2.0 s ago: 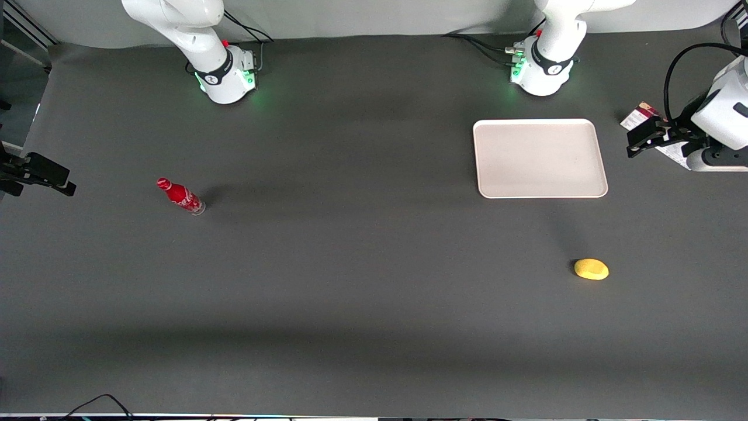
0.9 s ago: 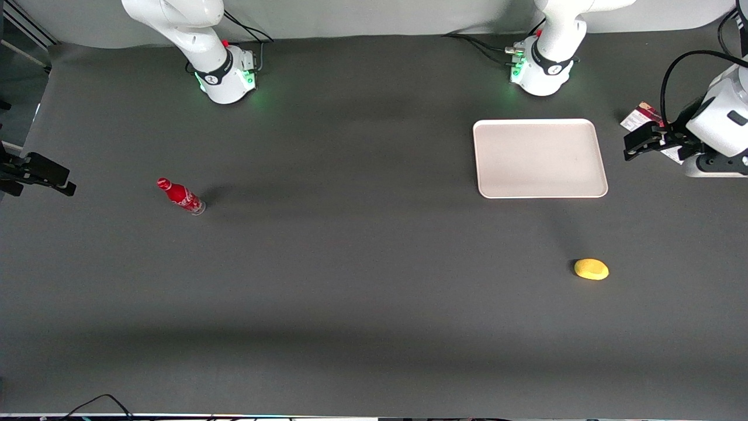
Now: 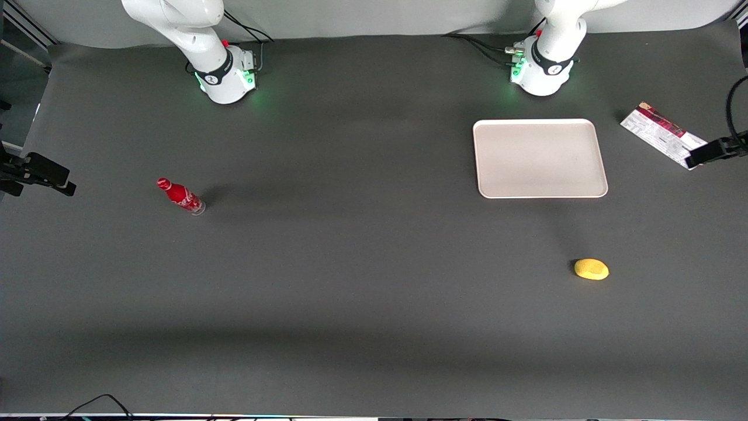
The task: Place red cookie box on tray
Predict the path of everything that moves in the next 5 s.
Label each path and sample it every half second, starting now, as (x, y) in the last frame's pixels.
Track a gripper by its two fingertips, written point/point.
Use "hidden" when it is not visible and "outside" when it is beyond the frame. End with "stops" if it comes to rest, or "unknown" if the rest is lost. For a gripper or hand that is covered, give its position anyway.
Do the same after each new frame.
red and white cookie box: (669, 136) (669, 136) (669, 136) (669, 136) (669, 136) (669, 136) (671, 136) (680, 136) (725, 140) hidden hidden
gripper: (690, 163)/(737, 152) (732, 166)/outside (709, 164)/(733, 144) (689, 143)/(708, 122) (672, 135)/(688, 115) (661, 142)/(676, 123) (660, 143)/(670, 131) (669, 142)/(673, 138) (721, 147)/(726, 144) outside outside

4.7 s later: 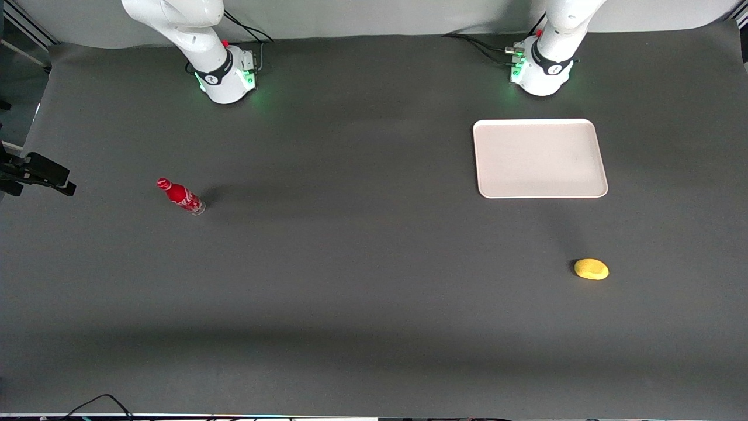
red and white cookie box: hidden hidden (671, 139) (617, 134) (604, 141) (593, 149) (596, 147) (591, 147) (587, 149) stops
gripper: outside (737, 155)/(744, 153) (647, 148)/(654, 147) (603, 138)/(608, 137) (594, 146)/(599, 146) (582, 155)/(587, 155) (587, 152)/(592, 152) (582, 151)/(586, 152) (575, 151)/(593, 152) (573, 150)/(601, 150) (600, 152)/(632, 154)

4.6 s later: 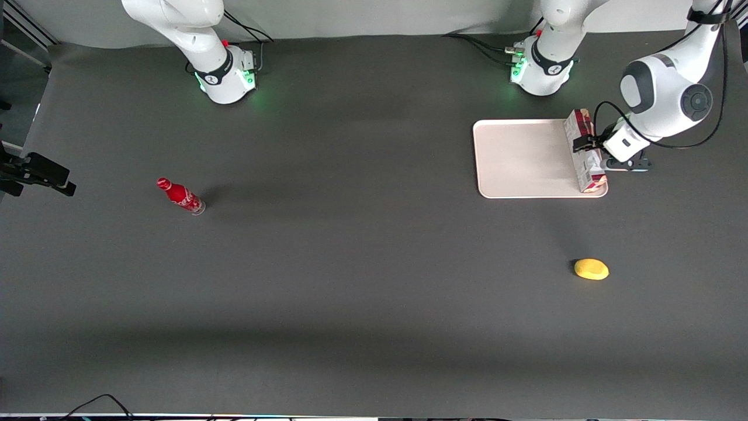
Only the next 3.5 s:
gripper: (575, 149)/(603, 150) (609, 154)/(642, 155) (662, 163)/(705, 165) (688, 170)/(737, 175) (647, 174)/(696, 177) (631, 173)/(680, 175) (645, 162)/(696, 162) (642, 162)/(693, 162)

